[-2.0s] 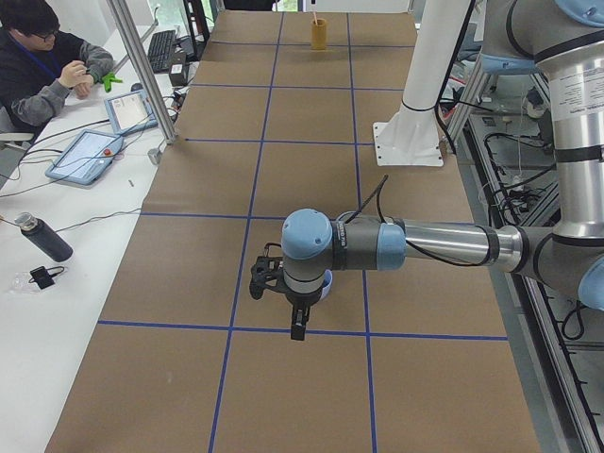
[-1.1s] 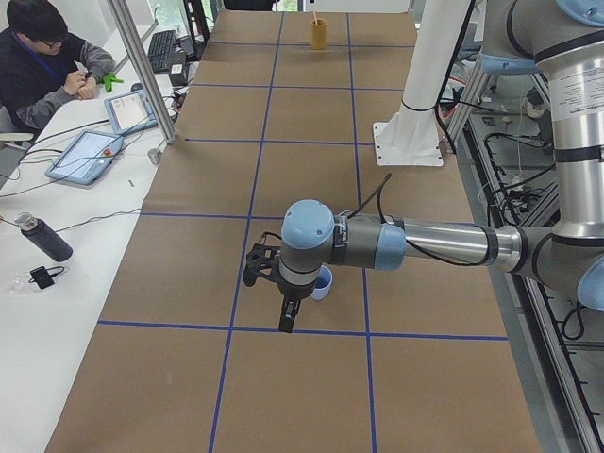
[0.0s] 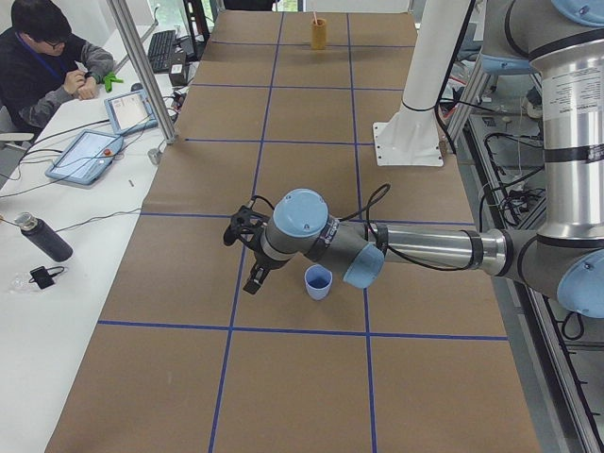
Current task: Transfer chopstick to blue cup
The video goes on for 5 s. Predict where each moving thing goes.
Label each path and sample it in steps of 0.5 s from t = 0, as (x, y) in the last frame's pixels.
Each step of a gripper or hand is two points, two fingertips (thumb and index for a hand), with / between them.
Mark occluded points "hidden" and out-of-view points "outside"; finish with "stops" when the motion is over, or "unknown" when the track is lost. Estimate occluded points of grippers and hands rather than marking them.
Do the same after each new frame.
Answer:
blue cup: (318, 282) (318, 282) (318, 282) (318, 282) (318, 282) (311, 261) (301, 233) (294, 190) (288, 146) (296, 133) (299, 129)
robot's left gripper: (250, 286)/(267, 256) (286, 297)/(298, 267) (305, 306)/(315, 277) (309, 306)/(319, 281) (310, 298)/(316, 285) (309, 287)/(309, 286) (300, 247)/(300, 246) (279, 195)/(279, 194) (287, 149)/(287, 148) (297, 130)/(297, 129) (298, 133)/(298, 132)
robot's right gripper: (302, 4)/outside (300, 13)/(302, 7) stops

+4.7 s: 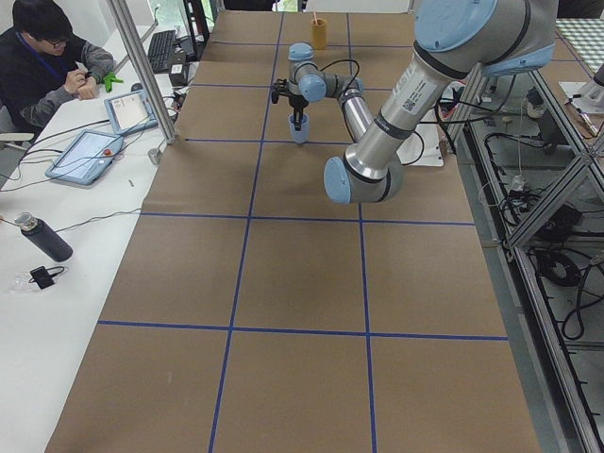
pink chopstick: (317, 28) (317, 28) (317, 27) (317, 24) (316, 21) (316, 19) (316, 21) (316, 23) (315, 22) (314, 19) (313, 15)
robot's left gripper: (298, 131)/(298, 131) (297, 134)/(298, 128) (287, 129)/(293, 114) (255, 167)/(270, 152) (224, 232)/(251, 216) (221, 250)/(250, 233) stops
robot's right gripper: (302, 16)/(303, 10) (302, 16)/(303, 10) (302, 15)/(303, 9) (305, 12)/(306, 6) (309, 13)/(309, 8) (315, 10)/(316, 7) (313, 12)/(315, 8) (309, 15)/(310, 12) (309, 16)/(309, 15) (308, 15)/(308, 14) (307, 9)/(307, 9)

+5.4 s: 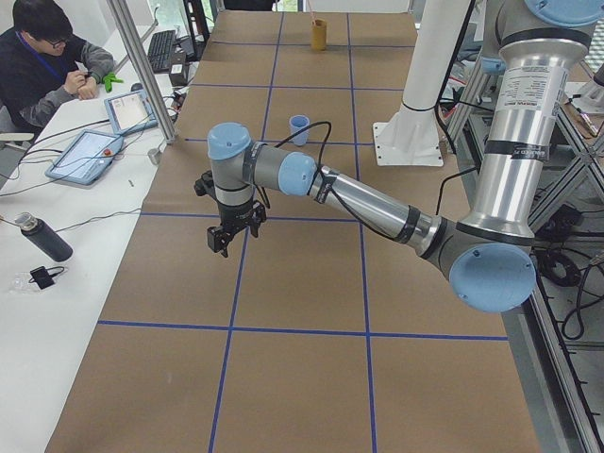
pink chopstick: (312, 11) (312, 8) hidden hidden hidden hidden hidden (287, 32) (293, 60) (298, 86) (299, 101)
hand on the right: (83, 89)/(81, 97) (83, 89)/(81, 97) (83, 89)/(81, 97) (83, 89)/(81, 97) (82, 88)/(81, 97) (80, 87)/(81, 95) (78, 86)/(80, 93) (76, 84)/(80, 92) (76, 82)/(79, 89) (77, 80)/(79, 87) (82, 77)/(85, 84)
robot's left gripper: (226, 255)/(254, 238) (226, 256)/(254, 238) (227, 257)/(254, 238) (230, 260)/(257, 241) (234, 264)/(260, 245) (241, 286)/(263, 260) (252, 324)/(266, 288) (281, 352)/(288, 312) (288, 355)/(295, 315) (293, 358)/(298, 317) (295, 359)/(300, 319)
robot's right gripper: (306, 3)/(306, 3) outside outside outside outside outside outside (270, 14)/(271, 14) (282, 42)/(283, 42) (289, 67)/(291, 67) (290, 81)/(291, 81)

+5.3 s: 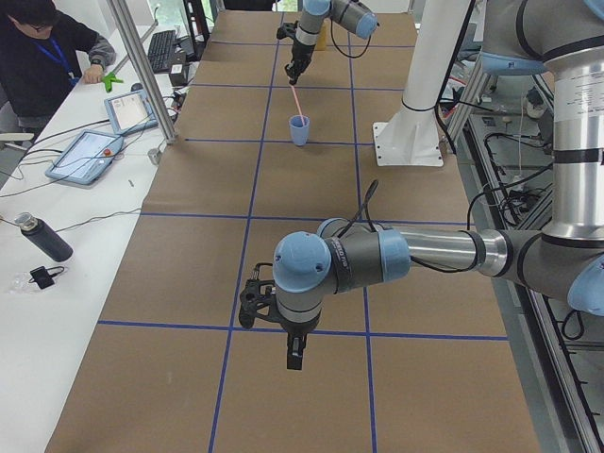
hand on the left: outside outside outside outside outside (111, 79)/(118, 81) (105, 77)/(112, 80) (95, 74)/(101, 79) (85, 71)/(91, 78) stops
hand on the right: (84, 76)/(88, 82) (84, 76)/(88, 82) (84, 76)/(88, 82) (84, 76)/(88, 82) (77, 78)/(80, 85) (70, 82)/(72, 89) (67, 82)/(68, 90) stops
robot's left gripper: (295, 359)/(300, 319) (296, 360)/(301, 319) (297, 357)/(300, 317) (287, 341)/(288, 302) (284, 342)/(286, 304) (288, 345)/(290, 308) stops
robot's right gripper: (290, 90)/(292, 89) (287, 97)/(292, 93) (267, 68)/(278, 60) (256, 24)/(262, 15) (277, 7)/outside (303, 5)/outside (311, 7)/outside (310, 8)/outside (310, 11)/(311, 3) stops

